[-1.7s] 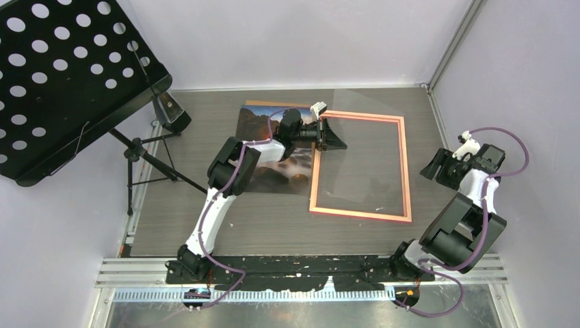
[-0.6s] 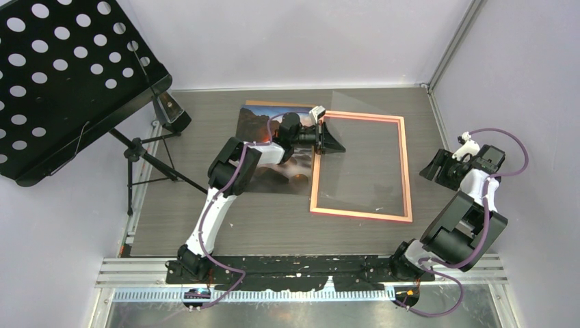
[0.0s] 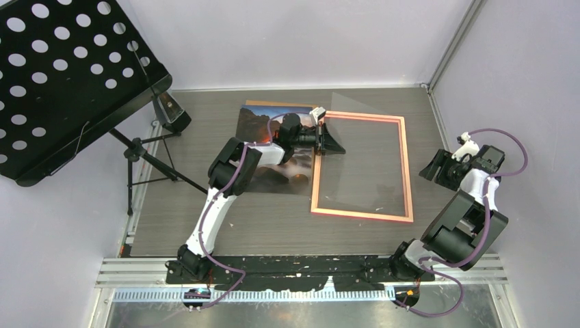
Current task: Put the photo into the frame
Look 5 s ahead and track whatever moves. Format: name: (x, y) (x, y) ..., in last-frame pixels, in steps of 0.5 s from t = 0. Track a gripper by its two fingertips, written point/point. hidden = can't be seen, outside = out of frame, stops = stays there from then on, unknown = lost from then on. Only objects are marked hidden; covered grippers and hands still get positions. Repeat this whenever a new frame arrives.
robot's left gripper: (346, 152)/(346, 151) (345, 153)/(345, 153) (345, 155)/(345, 155) (345, 158)/(345, 157) (345, 160)/(345, 160) (344, 162)/(345, 162) (343, 168)/(343, 167) (343, 168)/(343, 168) (341, 169)/(342, 168) (340, 170)/(345, 167) (334, 171)/(347, 165)
robot's right gripper: (421, 174)/(435, 180) (420, 174)/(435, 180) (420, 174)/(435, 180) (419, 174)/(433, 180) (413, 178)/(427, 184) (407, 177)/(419, 182) (402, 174)/(413, 178) (402, 174)/(413, 178) (400, 173)/(411, 177) stops

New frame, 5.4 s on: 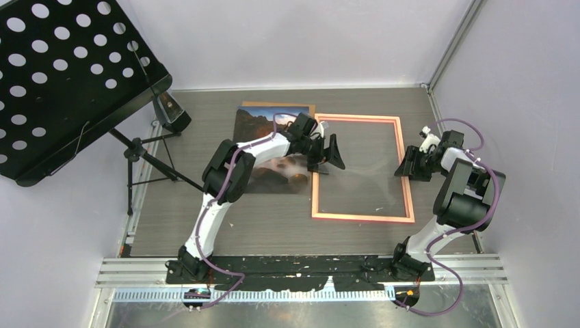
robot's left gripper: (329, 173)/(345, 168) (322, 175)/(340, 170) (318, 176)/(337, 171) (315, 174)/(335, 170) (312, 174)/(332, 171) (303, 167)/(322, 170) (289, 163)/(308, 169) (288, 163)/(306, 168) (287, 162)/(305, 165) (280, 158)/(298, 160) (264, 157)/(283, 157)
robot's right gripper: (395, 174)/(407, 177) (395, 173)/(407, 176) (395, 173)/(406, 176) (395, 172)/(406, 175) (394, 172)/(406, 175) (398, 169)/(411, 171) (403, 172)/(414, 174) (402, 177)/(412, 178) (405, 176)/(409, 177) (410, 176)/(414, 176) (411, 173)/(415, 174)

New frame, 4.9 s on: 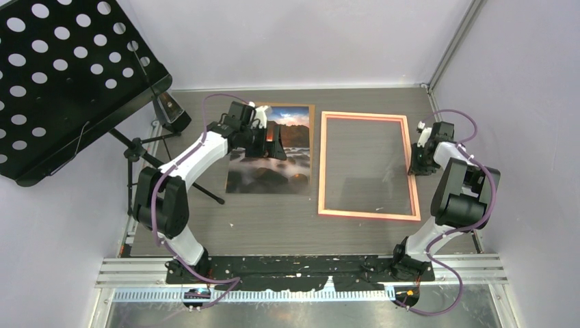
robot's left gripper: (266, 157)/(285, 157) (249, 160)/(269, 159) (240, 156)/(261, 156) (229, 161)/(251, 162) (224, 165)/(245, 162) (225, 160)/(246, 157) (228, 158)/(247, 154) (229, 157)/(248, 152) (230, 157)/(249, 151) (228, 160)/(247, 154) (227, 166)/(247, 158)
robot's right gripper: (411, 174)/(415, 174) (408, 169)/(425, 172) (396, 142)/(420, 143) (328, 136)/(348, 128) (297, 152)/(313, 145) (301, 154)/(317, 148) (302, 156)/(319, 150) (299, 157)/(314, 151) (298, 155)/(313, 149) (295, 150)/(310, 145) (293, 150)/(308, 146)

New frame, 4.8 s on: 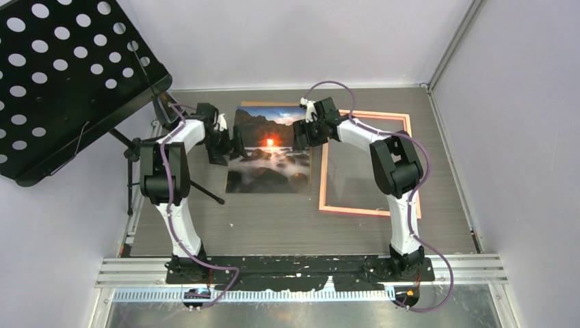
robot's left gripper: (227, 164)/(247, 156) (229, 169)/(248, 160) (234, 177)/(252, 168) (231, 178)/(251, 169) (230, 172)/(250, 163) (232, 172)/(251, 164) (233, 172)/(251, 164) (232, 173)/(249, 164) (226, 170)/(245, 162) stops

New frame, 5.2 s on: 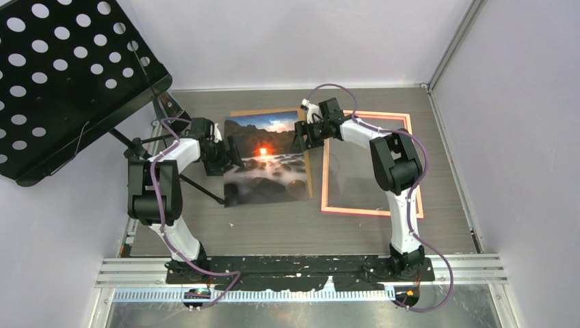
sunset photo: (263, 158) (264, 157) (266, 154) (268, 151) (270, 147) (271, 145) (268, 148) (266, 154) (266, 155) (265, 150) (268, 143)
robot's left gripper: (225, 173)/(244, 165) (228, 173)/(246, 165) (231, 171)/(248, 163) (234, 164)/(251, 157) (239, 163)/(253, 157) (241, 158)/(253, 153) (243, 154)/(253, 149) (240, 157)/(248, 153) (241, 160)/(241, 160) (239, 153)/(239, 153) (250, 128)/(250, 128)
robot's right gripper: (290, 153)/(302, 150) (291, 154)/(302, 151) (292, 154)/(303, 151) (292, 154)/(303, 151) (292, 154)/(303, 151) (292, 154)/(303, 151) (292, 154)/(303, 151) (292, 154)/(303, 151) (292, 154)/(303, 151) (295, 153)/(309, 146) (288, 129)/(303, 121)

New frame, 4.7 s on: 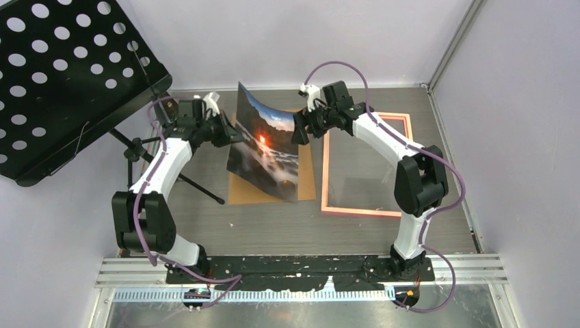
pink wooden picture frame: (371, 162) (371, 162) (371, 162) (372, 162) (377, 161) (382, 161) stops
clear plastic pane: (371, 162) (371, 162) (371, 162) (372, 162) (377, 161) (382, 161) stops
robot's left gripper: (244, 139)/(244, 138) (245, 117)/(245, 117) (237, 133)/(244, 134) (231, 143)/(251, 146) (232, 139)/(253, 141) (234, 137)/(255, 136) (235, 145)/(255, 142) (227, 148)/(246, 144) (228, 149)/(247, 144) (232, 157)/(251, 152) (237, 158)/(255, 153)
robot's right gripper: (292, 142)/(307, 132) (287, 114)/(302, 109) (289, 123)/(304, 120) (298, 160)/(314, 157) (306, 161)/(322, 157) (312, 152)/(329, 150) (305, 150)/(320, 149) (301, 149)/(316, 149) (300, 150)/(314, 150) (303, 154)/(318, 155) (306, 153)/(321, 155)

